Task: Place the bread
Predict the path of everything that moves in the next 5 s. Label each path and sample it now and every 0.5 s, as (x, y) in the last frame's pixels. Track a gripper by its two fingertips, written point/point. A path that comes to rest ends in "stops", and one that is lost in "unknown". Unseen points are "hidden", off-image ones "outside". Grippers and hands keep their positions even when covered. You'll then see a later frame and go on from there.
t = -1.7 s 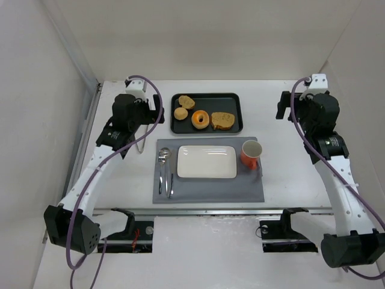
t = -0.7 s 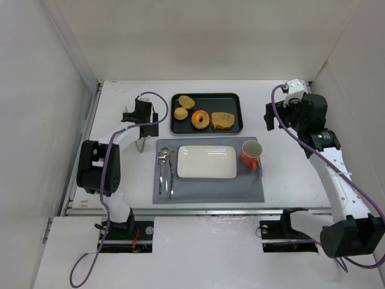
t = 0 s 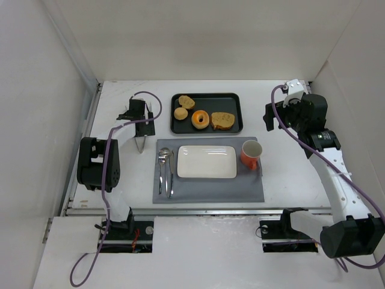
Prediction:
metal tongs: (140, 127) (140, 127) (140, 127) (140, 127) (140, 124) (148, 116) (161, 114) (170, 110) (178, 105) (182, 107) (183, 109)
robot's left gripper: (129, 135)/(149, 133) (131, 137)/(150, 135) (133, 139)/(150, 137) (137, 138)/(145, 137) (140, 138)/(143, 137) (144, 122)/(148, 121) (157, 121)/(163, 121) (164, 119)/(169, 119) (172, 111)/(177, 112) (177, 114)/(182, 116) (180, 118)/(185, 121)

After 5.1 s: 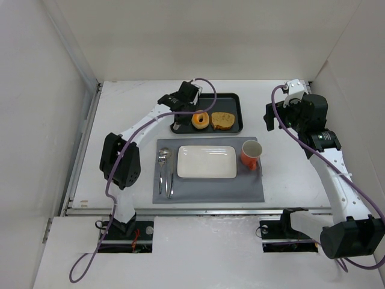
metal tongs: (183, 110) (182, 112) (181, 114) (181, 114) (182, 112) (183, 109) (186, 130) (190, 155) (194, 169) stops
small oval bread slice: hidden hidden (184, 100) (183, 100) (184, 95) hidden hidden (207, 142) (211, 159) stops
robot's left gripper: (179, 119)/(185, 122) (180, 120)/(185, 123) (181, 122)/(185, 124) (182, 122)/(185, 124) (185, 116)/(188, 118) (187, 112)/(191, 114) (183, 127)/(187, 129) (182, 160)/(187, 163) (189, 175)/(193, 177) stops

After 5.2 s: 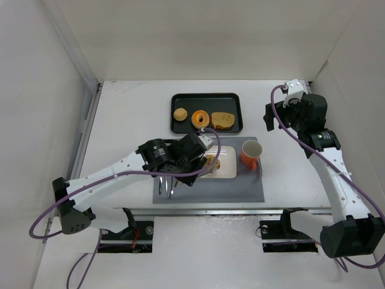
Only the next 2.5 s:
metal tongs: (195, 172) (192, 176) (190, 148) hidden (132, 121) (137, 127)
robot's left gripper: (187, 176)/(194, 181) (186, 179)/(192, 184) (183, 156)/(188, 158) (138, 124)/(142, 124) (132, 127)/(135, 127) (132, 139)/(143, 138)

